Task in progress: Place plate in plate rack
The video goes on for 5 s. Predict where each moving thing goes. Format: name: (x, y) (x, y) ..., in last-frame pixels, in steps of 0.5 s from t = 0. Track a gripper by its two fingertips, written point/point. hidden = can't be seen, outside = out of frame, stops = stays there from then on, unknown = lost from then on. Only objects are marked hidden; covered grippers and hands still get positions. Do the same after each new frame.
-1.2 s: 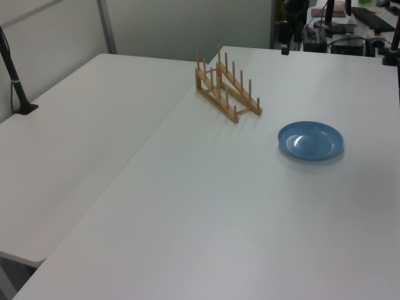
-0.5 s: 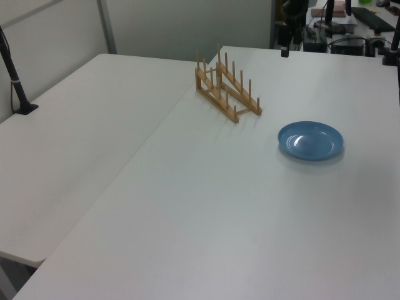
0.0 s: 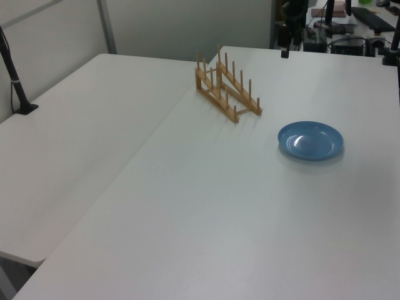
blue plate: (311, 141) (311, 141) (311, 141) (311, 141) (311, 139) (293, 112) (270, 78) (241, 41) (227, 36) stops
gripper: (296, 45)/(285, 57) (295, 56)/(294, 69) (295, 94)/(299, 108) (303, 117)/(307, 125) (304, 121)/(305, 122) (289, 94)/(289, 94) (269, 53)/(269, 54) (251, 18)/(251, 18) (241, 16)/(241, 16) (242, 19)/(241, 20) (245, 17)/(244, 17)

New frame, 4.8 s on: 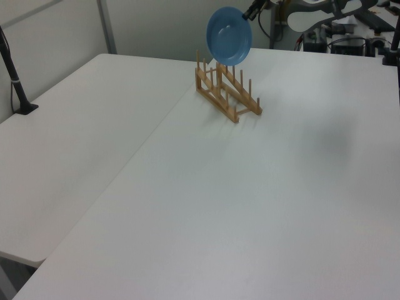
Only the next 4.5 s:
blue plate: (229, 36) (224, 35) (223, 39) (223, 49) (224, 56) (229, 63) stops
gripper: (245, 16)/(245, 17) (243, 18)/(242, 19) (243, 21)/(242, 21) (241, 30)/(240, 31) (241, 33)/(239, 34) (244, 25)/(231, 39) (246, 32)/(227, 42) (267, 51)/(249, 61) (295, 51)/(281, 63) (304, 37)/(289, 47)

